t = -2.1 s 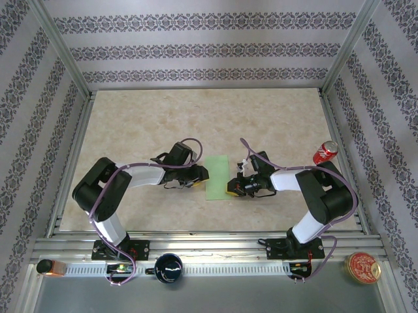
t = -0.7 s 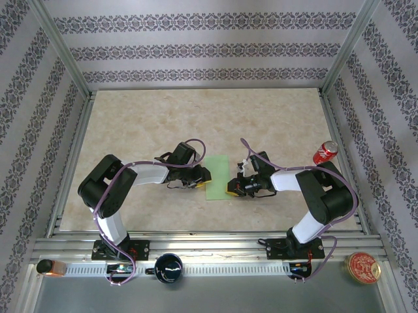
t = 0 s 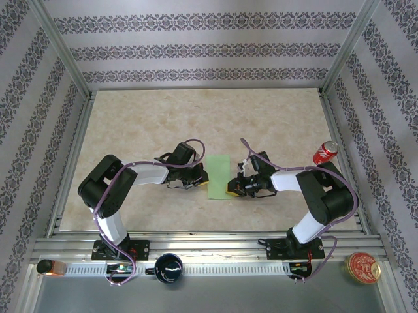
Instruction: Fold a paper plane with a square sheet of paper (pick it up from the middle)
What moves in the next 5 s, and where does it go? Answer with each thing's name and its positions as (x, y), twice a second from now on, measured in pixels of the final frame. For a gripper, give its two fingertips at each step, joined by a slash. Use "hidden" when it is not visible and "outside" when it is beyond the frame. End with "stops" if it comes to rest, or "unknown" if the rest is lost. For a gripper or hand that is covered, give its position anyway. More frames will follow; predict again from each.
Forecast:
light green paper sheet: (219, 177) (215, 176) (214, 176) (215, 175) (215, 175) (215, 175) (215, 175) (215, 175) (212, 173) stops
robot's left gripper: (208, 181)/(208, 181) (205, 180)/(205, 180) (204, 180)/(204, 179) (205, 178)/(206, 178) (205, 178)/(206, 178) (206, 178)/(206, 177) (206, 177)/(206, 177) (206, 177)/(206, 177) (194, 172)/(200, 167) (206, 150)/(209, 148) (206, 163)/(208, 162)
robot's right gripper: (226, 190)/(227, 191) (224, 181)/(229, 181) (211, 198)/(217, 190) (210, 198)/(215, 189) (210, 192)/(214, 187) (210, 192)/(212, 188) (210, 193)/(213, 188) (211, 191)/(212, 190) (211, 188)/(211, 188) (206, 187)/(206, 186) (207, 187)/(207, 187)

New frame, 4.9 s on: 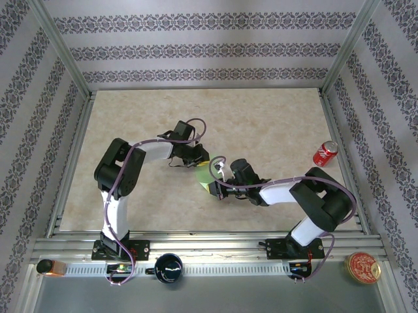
robot's left gripper: (207, 162)/(209, 161) (207, 165)/(208, 164) (207, 165)/(208, 164) (206, 165)/(208, 164) (206, 165)/(208, 164) (206, 165)/(208, 164) (206, 165)/(208, 164) (206, 165)/(208, 164) (206, 165)/(208, 164) (206, 164)/(209, 163) (201, 156)/(204, 154)
robot's right gripper: (207, 187)/(207, 187) (208, 184)/(209, 184) (212, 180)/(212, 180) stops

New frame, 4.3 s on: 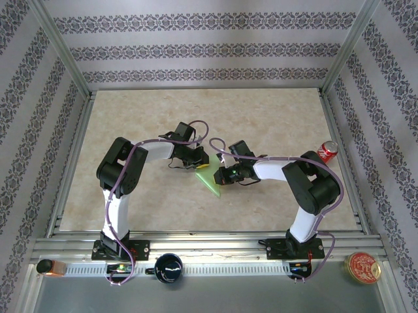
robot's left gripper: (206, 165)/(208, 164) (203, 159)/(208, 157) (198, 167)/(198, 167) (209, 174)/(209, 174) (208, 178)/(208, 178) (206, 181)/(206, 181) stops
robot's right gripper: (215, 180)/(215, 180) (214, 179)/(214, 179) (214, 179)/(214, 179) (214, 179)/(214, 179) (214, 179)/(214, 179) (214, 179)/(214, 179) (213, 172)/(218, 172) (207, 188)/(207, 188) (207, 190)/(208, 190) (210, 193)/(211, 193) (211, 193)/(212, 193)

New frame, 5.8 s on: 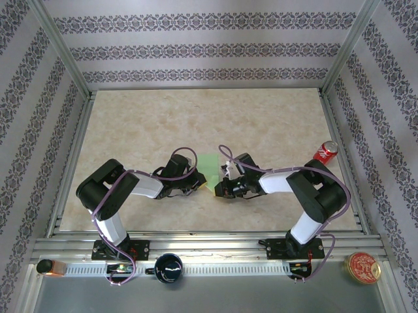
robot's left gripper: (206, 181)/(206, 181) (206, 181)/(206, 181) (206, 181)/(206, 181) (209, 177)/(210, 177) (204, 177)/(204, 177) (195, 173)/(195, 173) (190, 166)/(191, 165) (202, 175)/(202, 175) stops
robot's right gripper: (214, 195)/(215, 195) (215, 187)/(216, 187) (210, 188)/(210, 188) (211, 189)/(212, 189) (212, 189)/(212, 189) (211, 189)/(212, 189) (211, 189)/(212, 189) (211, 189)/(212, 189) (206, 181)/(206, 181) (207, 186)/(208, 187) (205, 185)/(205, 185)

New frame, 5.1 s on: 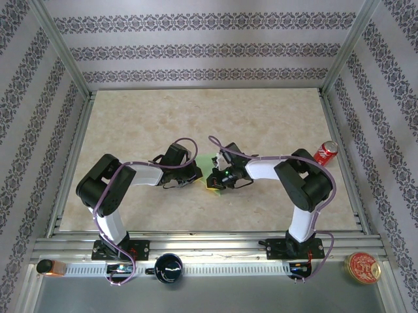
robot's left gripper: (202, 176)/(202, 176) (202, 176)/(202, 176) (202, 176)/(202, 176) (204, 171)/(205, 171) (207, 181)/(207, 180) (197, 176)/(197, 176) (189, 170)/(189, 170) (189, 168)/(191, 167) (188, 170)/(192, 167) (189, 172)/(193, 169) (191, 174)/(195, 170)
robot's right gripper: (207, 187)/(207, 188) (221, 199)/(221, 199) (212, 182)/(213, 182) (215, 188)/(215, 189) (215, 188)/(215, 188) (215, 188)/(215, 188) (215, 187)/(215, 187) (225, 170)/(228, 171) (221, 173)/(225, 175) (220, 172)/(224, 174) (216, 175)/(218, 176)

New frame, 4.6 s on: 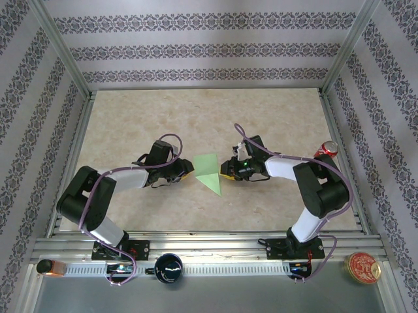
light green paper sheet: (208, 172) (207, 172) (207, 171) (207, 170) (208, 170) (208, 170) (207, 169) (204, 168) (202, 167) stops
robot's left gripper: (189, 173)/(193, 169) (191, 174)/(195, 170) (191, 170)/(198, 164) (189, 171)/(198, 164) (193, 168)/(200, 162) (195, 167)/(200, 161) (198, 163)/(199, 163) (195, 159)/(195, 159) stops
robot's right gripper: (219, 173)/(223, 175) (216, 175)/(218, 176) (215, 173)/(215, 173) (215, 172)/(216, 172) (216, 172)/(216, 172) (217, 171)/(217, 171) (218, 173)/(219, 173) (226, 168)/(232, 169) (211, 189)/(217, 181) (209, 183)/(214, 177) (209, 180)/(212, 177)

